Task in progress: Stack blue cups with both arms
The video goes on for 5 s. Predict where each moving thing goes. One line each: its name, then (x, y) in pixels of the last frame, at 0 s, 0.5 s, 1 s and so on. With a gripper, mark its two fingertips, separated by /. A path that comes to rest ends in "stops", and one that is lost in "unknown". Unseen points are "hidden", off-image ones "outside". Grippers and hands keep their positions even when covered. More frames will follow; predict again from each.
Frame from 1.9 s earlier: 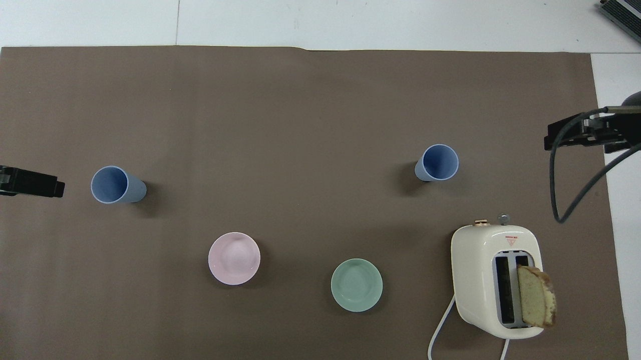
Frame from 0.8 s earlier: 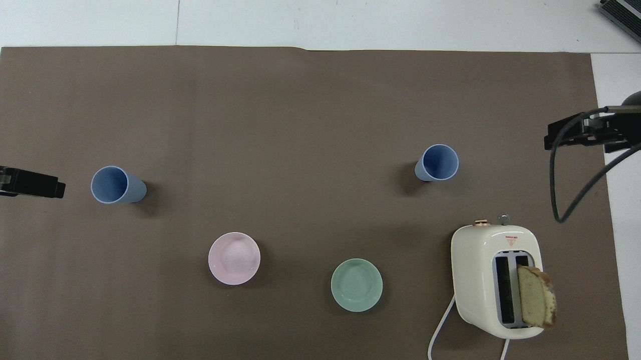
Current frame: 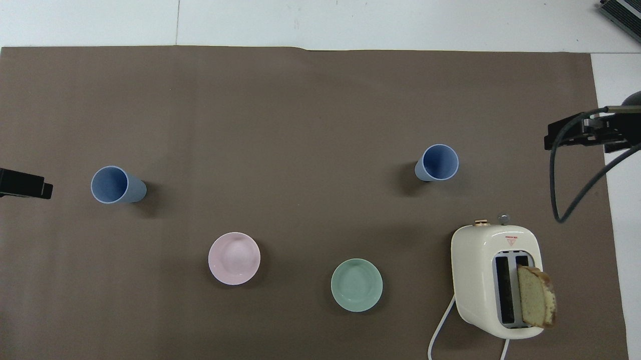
blue cup: (117, 186) (117, 186) (117, 186) (117, 186) (116, 182) (136, 167) (226, 161) (285, 162) (298, 171) stops
robot's left gripper: (40, 191)/outside (62, 180)/(10, 181) (80, 175)/(38, 183) (109, 189)/(73, 199) (103, 196)/(95, 199) (99, 163)/(97, 163) (201, 161)/(199, 162) (275, 165)/(274, 166) (283, 178)/(281, 178) (284, 168)/(262, 175) (240, 141)/(198, 151)
robot's right gripper: (605, 146)/(549, 143) (605, 146)/(549, 143) (605, 146)/(549, 143) (605, 146)/(549, 143) (605, 146)/(549, 143) (605, 146)/(549, 143) (605, 146)/(549, 143) (604, 146)/(548, 144) (604, 147)/(547, 144) (603, 147)/(547, 144) (573, 143)/(523, 139)

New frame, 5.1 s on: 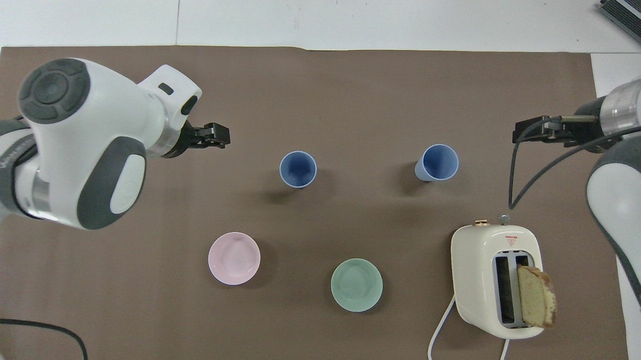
blue cup: (437, 163) (437, 163) (437, 163) (437, 163) (435, 160) (429, 148) (401, 134) (356, 133) (313, 144) (293, 151) (294, 154)
robot's left gripper: (220, 141)/(177, 149) (158, 154)/(110, 152) (112, 169)/(57, 165) (78, 182)/(15, 176) (73, 183)/(8, 177) (62, 183)/outside (57, 184)/outside stops
robot's right gripper: (564, 141)/(516, 138) (510, 140)/(471, 138) (494, 155)/(457, 156) (478, 161)/(442, 164) (456, 162)/(442, 163) (446, 152)/(445, 152) (425, 137)/(423, 137) (367, 129)/(365, 129) (324, 143)/(322, 143) (312, 156)/(310, 156) (313, 159)/(311, 159)

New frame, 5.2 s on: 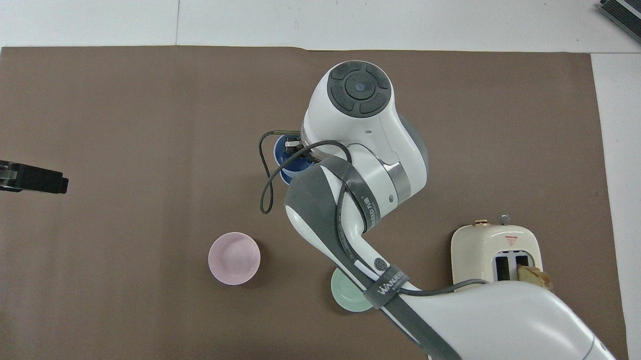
blue cup: (294, 155) (298, 154) (300, 154) (299, 158) (300, 162) (300, 166) stops
robot's right gripper: (313, 159)/(312, 159) (316, 160)/(314, 160) (320, 153)/(318, 153) (316, 160)/(315, 160) (319, 166)/(317, 166) (326, 168)/(310, 166) (337, 166)/(307, 164) (413, 131)/(370, 128) (480, 122)/(433, 121) (530, 131)/(476, 130) (580, 137)/(524, 136)

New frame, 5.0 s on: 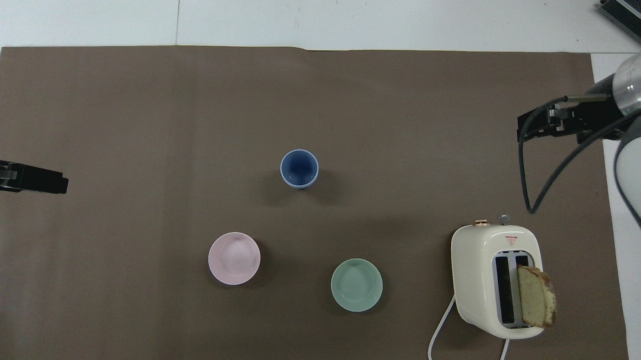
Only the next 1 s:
robot's right gripper: (576, 137)/(520, 136) (591, 140)/(535, 139) (596, 142)/(539, 142)

